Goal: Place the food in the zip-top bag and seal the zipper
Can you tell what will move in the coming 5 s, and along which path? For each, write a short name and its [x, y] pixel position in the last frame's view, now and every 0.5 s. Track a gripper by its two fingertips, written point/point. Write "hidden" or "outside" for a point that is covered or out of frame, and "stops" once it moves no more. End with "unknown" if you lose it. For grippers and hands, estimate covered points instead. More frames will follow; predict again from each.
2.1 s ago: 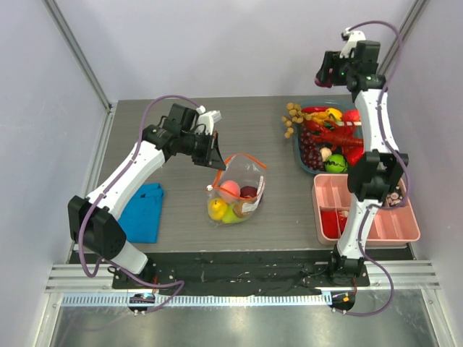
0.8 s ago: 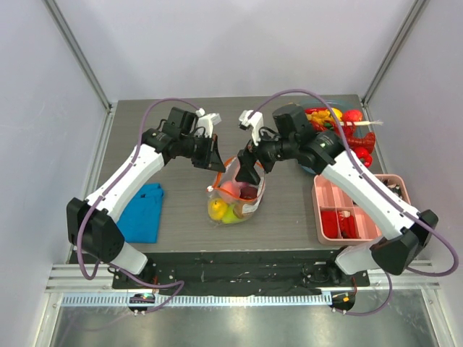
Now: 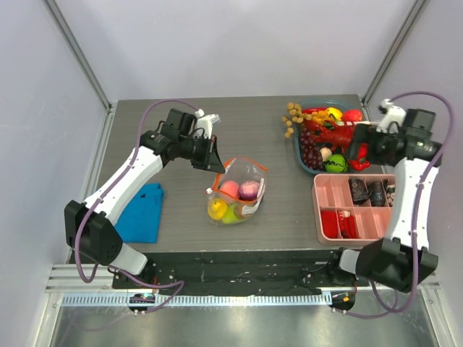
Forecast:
red bell pepper: [358, 158] [358, 158] [358, 159] [358, 159] [357, 158] [345, 155] [296, 167] [247, 180] [225, 199] stops
robot's right gripper: [344, 155]/[370, 158] [366, 155]/[389, 167] [355, 150]/[375, 164] [351, 152]/[369, 166] [352, 154]/[367, 166] [347, 138]/[362, 148] [263, 152]/[272, 134] [256, 184]/[253, 161] [237, 192]/[231, 164] [292, 123]/[313, 107] [333, 147]/[355, 146]

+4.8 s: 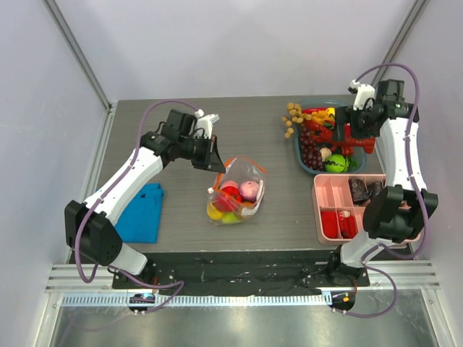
red-orange apple: hidden hidden [352, 117] [352, 117] [352, 117] [349, 115] [317, 93] [275, 138] [245, 189] [243, 189] [244, 195]
robot's right gripper: [331, 139]/[354, 136] [332, 142]/[346, 142] [348, 96]/[366, 97] [346, 110]/[367, 113] [343, 116]/[364, 119] [344, 117]/[359, 119] [326, 80]/[343, 75] [244, 169]/[249, 150] [240, 189]/[245, 163] [259, 160]/[271, 143] [256, 175]/[265, 161]

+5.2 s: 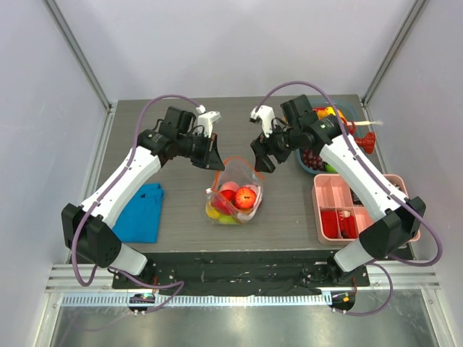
robot's left gripper: [224, 168]/[224, 168] [228, 167]/[228, 167] [206, 151]/[218, 155] [183, 180]/[197, 199] [206, 185]/[213, 205] [215, 189]/[215, 189] [213, 192]/[214, 192] [213, 192]/[213, 192] [213, 193]/[213, 193] [209, 193]/[209, 193] [208, 191]/[208, 191]
robot's right gripper: [256, 169]/[267, 154] [253, 178]/[262, 165] [261, 174]/[261, 174] [260, 174]/[260, 174] [260, 174]/[260, 174] [260, 174]/[260, 173] [227, 185]/[229, 157] [211, 194]/[210, 180] [206, 190]/[206, 184] [207, 190]/[207, 189] [218, 185]/[218, 184]

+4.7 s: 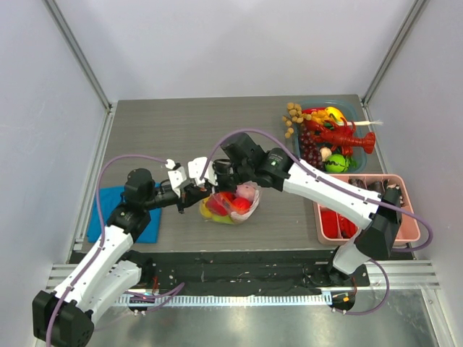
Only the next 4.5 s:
clear zip-top bag with orange zipper: [231, 197] [233, 198] [231, 198] [230, 197] [232, 195] [236, 195] [235, 216] [236, 206] stops
purple onion: [245, 192] [247, 192] [244, 192] [244, 192] [244, 192] [248, 192] [251, 215] [254, 206] stops
red bell pepper: [219, 203] [219, 200] [218, 197] [217, 196] [217, 194] [221, 196] [220, 217] [221, 206] stops
red-orange apple: [241, 206] [242, 200] [239, 194] [238, 192] [238, 190] [244, 191] [242, 210] [241, 201] stops
yellow pear: [208, 208] [208, 207] [208, 206] [207, 204] [207, 202] [209, 201] [210, 233] [217, 232] stops
green pear: [223, 215] [224, 215] [225, 212] [225, 211] [225, 210] [228, 212] [228, 238] [235, 227] stops
dark red plum: hidden hidden [249, 203] [249, 202] [250, 202] [252, 203] [254, 235] [259, 228] stops
brown kiwi: hidden [240, 210] [240, 207] [239, 205] [240, 204] [244, 206] [244, 229] [248, 210] stops
robot's left gripper: [209, 192]/[209, 193] [207, 189]/[207, 189] [202, 185]/[202, 185] [200, 182]/[200, 182] [200, 179]/[200, 179] [204, 181]/[204, 181] [203, 198]/[203, 198] [200, 187]/[205, 190] [178, 151]/[199, 159] [167, 170]/[191, 173]
robot's right gripper: [209, 188]/[209, 187] [224, 183]/[224, 182] [247, 181]/[247, 180] [268, 180]/[268, 179] [282, 180]/[282, 179] [291, 178]/[291, 177] [288, 203]/[288, 202] [275, 178]/[277, 173] [291, 156]/[310, 143] [308, 172]/[329, 172]

